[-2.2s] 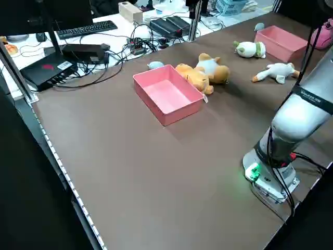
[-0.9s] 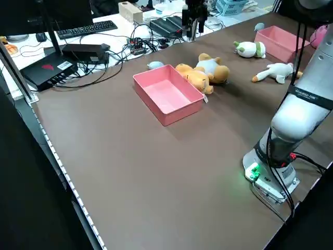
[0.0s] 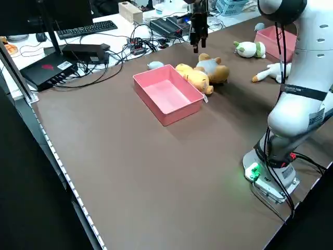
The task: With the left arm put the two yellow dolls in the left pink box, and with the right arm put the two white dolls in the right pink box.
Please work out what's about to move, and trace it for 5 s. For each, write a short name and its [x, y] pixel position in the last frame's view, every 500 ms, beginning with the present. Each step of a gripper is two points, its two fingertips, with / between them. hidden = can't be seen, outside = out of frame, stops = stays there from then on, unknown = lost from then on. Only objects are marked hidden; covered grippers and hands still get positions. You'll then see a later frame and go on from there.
yellow plush doll with white shirt: [213, 69] [213, 69] [213, 69] [214, 71] [214, 68] [214, 62] [209, 61] [189, 71] [169, 82] [167, 87] [168, 91]
robot's left gripper: [203, 47]/[196, 53] [204, 46]/[201, 53] [207, 49]/[205, 56] [210, 60]/[208, 67] [209, 66]/[207, 71] [207, 62]/[207, 63] [209, 50]/[209, 50] [183, 55]/[182, 56] [171, 76]/[170, 76] [168, 81]/[165, 82] [171, 70]/[160, 75]
robot's right gripper: outside [287, 35]/[291, 42] [285, 49]/[291, 57] [280, 61]/[287, 68] [278, 65]/[284, 72] [279, 69]/[281, 71] [283, 58]/[284, 59] [289, 31]/[290, 32] [290, 22]/[290, 22] [289, 22]/[288, 23] [288, 31]/[288, 31]

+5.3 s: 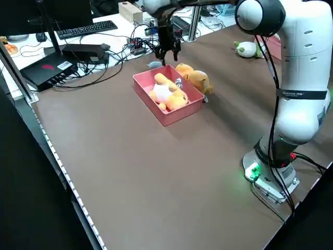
plain yellow plush doll: [195, 79] [195, 78] [195, 78] [195, 78] [195, 78] [195, 78] [199, 74] [200, 69] [186, 68] [183, 72] [180, 77]
robot's left gripper: [176, 60]/[165, 65] [194, 58]/[186, 63] [193, 66]/[185, 70] [189, 66]/[181, 70] [188, 70]/[180, 73] [186, 72]/[184, 73] [189, 68]/[188, 69] [198, 56]/[197, 57] [179, 57]/[177, 57] [176, 71]/[174, 71] [175, 69]/[173, 69]
robot's right gripper: [288, 33]/[287, 33] [284, 41]/[284, 41] [285, 28]/[282, 31] [272, 22]/[271, 27] [253, 35]/[257, 42] [251, 40]/[257, 47] [252, 41]/[259, 47] [254, 41]/[260, 46] [254, 41]/[261, 46] [253, 46]/[256, 49] [255, 45]/[256, 45]

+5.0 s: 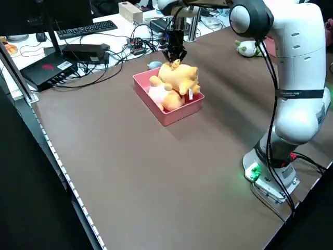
white and green plush doll: [251, 48] hidden hidden hidden [284, 32] [282, 35] [279, 38] stops
robot's left gripper: [175, 69]/[173, 69] [176, 74]/[174, 74] [179, 72]/[169, 72] [178, 53]/[163, 52] [180, 39]/[164, 39] [187, 29]/[173, 31] [197, 19]/[183, 21] [204, 15]/[190, 16] [208, 17]/[195, 20] [213, 14]/[200, 19] [211, 14]/[198, 20]
robot's right gripper: [255, 45]/[256, 45] [263, 27]/[263, 27] [288, 15]/[287, 16] [291, 27]/[290, 27] [289, 27]/[288, 27] [285, 32]/[284, 32] [280, 39]/[280, 39] [280, 34]/[277, 35] [290, 4]/[285, 5] outside outside

